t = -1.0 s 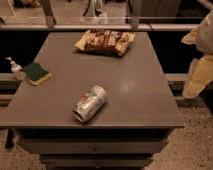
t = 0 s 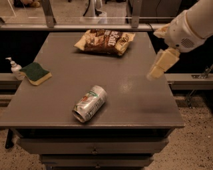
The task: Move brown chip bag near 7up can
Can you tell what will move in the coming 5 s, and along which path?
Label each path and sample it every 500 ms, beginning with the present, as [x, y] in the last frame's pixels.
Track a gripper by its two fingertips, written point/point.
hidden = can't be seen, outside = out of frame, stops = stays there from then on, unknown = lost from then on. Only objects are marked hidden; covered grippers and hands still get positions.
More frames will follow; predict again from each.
brown chip bag: [105, 42] [105, 42] [105, 42] [105, 42] [103, 42] [101, 43] [99, 44] [100, 45] [105, 47] [116, 52] [127, 60]
robot gripper: [150, 78]/[154, 34] [130, 66]/[138, 27] [117, 61]/[128, 26] [107, 58]/[120, 28] [102, 54]/[113, 33] [100, 50]/[107, 38] [100, 47]/[102, 41] [102, 43]/[104, 37] [107, 41]/[109, 36] [120, 46]/[122, 41] [132, 53]/[133, 48]

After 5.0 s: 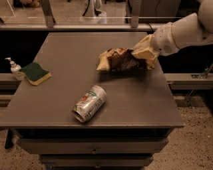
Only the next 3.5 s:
brown chip bag: [127, 60] [132, 69] [133, 74] [132, 78] [130, 82] [131, 84] [131, 86] [131, 88]
silver 7up can: [90, 104] [90, 104] [88, 105] [85, 108] [83, 110] stops
robot gripper: [132, 53]/[133, 48] [138, 61]/[140, 56] [140, 67]/[141, 61] [139, 71]/[140, 65] [137, 75]/[138, 69] [140, 85]/[141, 63] [142, 94]/[143, 57] [143, 101]/[144, 53]

